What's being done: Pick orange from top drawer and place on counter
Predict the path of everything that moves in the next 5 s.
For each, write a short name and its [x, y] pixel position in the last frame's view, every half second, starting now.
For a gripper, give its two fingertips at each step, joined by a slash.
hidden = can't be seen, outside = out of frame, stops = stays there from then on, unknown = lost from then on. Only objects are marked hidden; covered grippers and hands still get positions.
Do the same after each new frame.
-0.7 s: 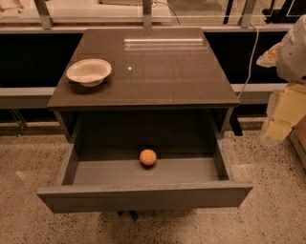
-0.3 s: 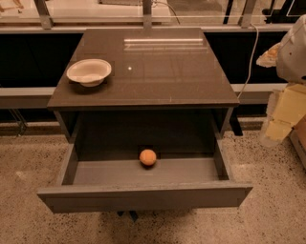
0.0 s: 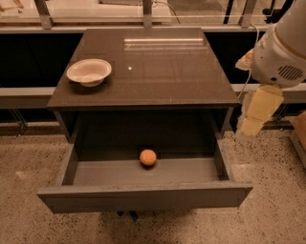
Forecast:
orange: [148, 157] [148, 157] [148, 157] [148, 157] [148, 157] [148, 157] [148, 157] [148, 157] [147, 154] [150, 145] [163, 124]
robot gripper: [241, 137]/[237, 66] [199, 139]/[203, 85] [173, 138]/[180, 108] [159, 146]/[168, 119] [153, 152]/[162, 128] [150, 157]/[158, 136] [146, 162]/[155, 139] [144, 163]/[151, 142] [144, 158]/[148, 142] [148, 150]/[151, 134] [162, 131]/[164, 112]

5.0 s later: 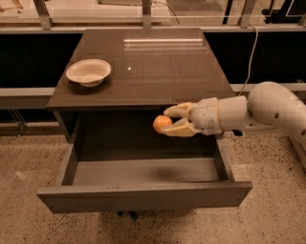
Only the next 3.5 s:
orange: [163, 124] [169, 101] [168, 85] [163, 73] [152, 73] [149, 79] [147, 83] [146, 84]
robot gripper: [162, 131]/[164, 112] [170, 108]/[172, 88] [169, 90]/[171, 72] [163, 75]/[166, 60] [151, 73]/[155, 62] [147, 79]/[151, 68] [145, 82]/[149, 71] [144, 84]/[149, 73]

